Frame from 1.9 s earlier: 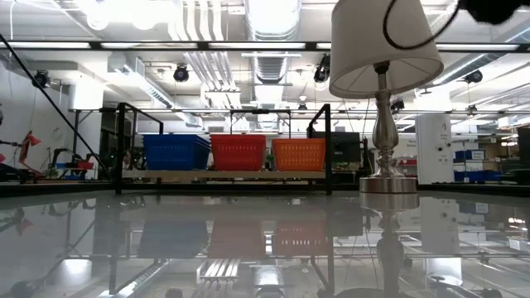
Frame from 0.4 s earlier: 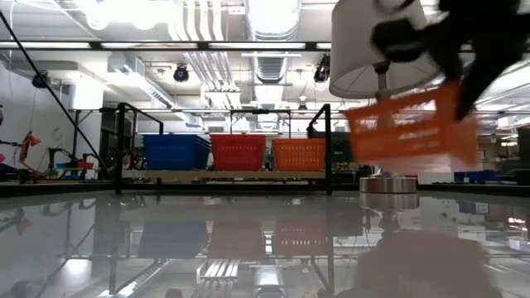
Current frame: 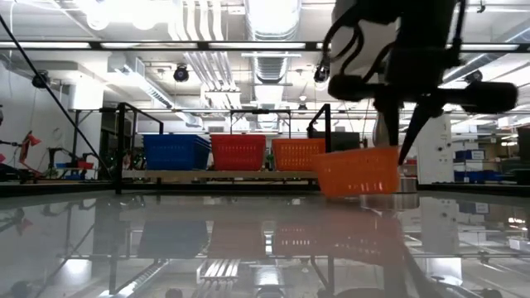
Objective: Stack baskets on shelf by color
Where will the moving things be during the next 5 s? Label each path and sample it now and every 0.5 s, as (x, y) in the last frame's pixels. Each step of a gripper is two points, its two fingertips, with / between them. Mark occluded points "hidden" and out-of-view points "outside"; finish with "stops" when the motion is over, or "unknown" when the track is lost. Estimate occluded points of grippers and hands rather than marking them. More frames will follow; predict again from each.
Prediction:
orange plastic basket: (358, 171) (354, 179) (354, 179) (360, 179) (362, 179) (362, 179) (362, 179) (266, 18) (287, 103) (292, 114) (297, 125)
robot's right gripper: (396, 165)/(396, 165) (371, 140)/(357, 137) (309, 96)/(315, 103) (329, 187)/(335, 187) (315, 120)/(319, 122) (346, 143)/(357, 146) (350, 184)/(354, 183) outside (282, 92)/(282, 92) (290, 112)/(290, 112) (297, 122)/(297, 122)

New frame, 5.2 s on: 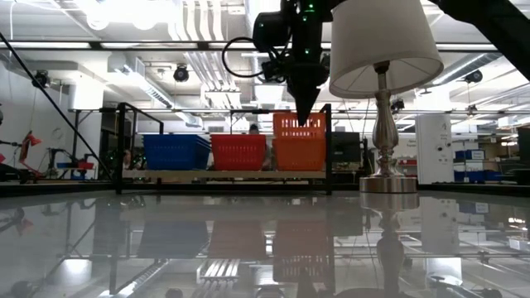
orange plastic basket: (299, 130) (299, 150) stops
robot's left gripper: outside outside outside (188, 9)/(188, 8) outside outside outside outside (106, 8)/(106, 8) (121, 53)/(121, 53) (125, 64)/(125, 64)
robot's right gripper: (299, 126)/(299, 126) (298, 123)/(298, 123) (279, 70)/(279, 72) (275, 117)/(275, 117) (277, 139)/(277, 139) (276, 136)/(276, 136) (244, 35)/(244, 35) (306, 22)/(306, 22) (353, 21)/(353, 21) (388, 27)/(388, 27) (410, 44)/(410, 44)

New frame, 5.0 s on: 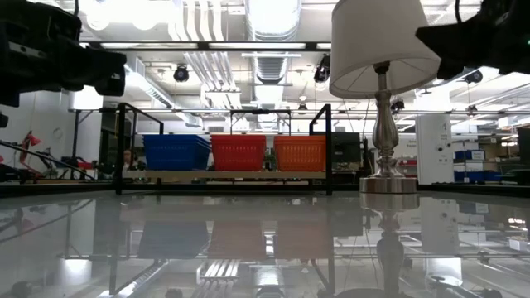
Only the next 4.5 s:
robot's right gripper: (410, 44)/(410, 44) (413, 47)/(413, 47) (408, 59)/(408, 59) stops

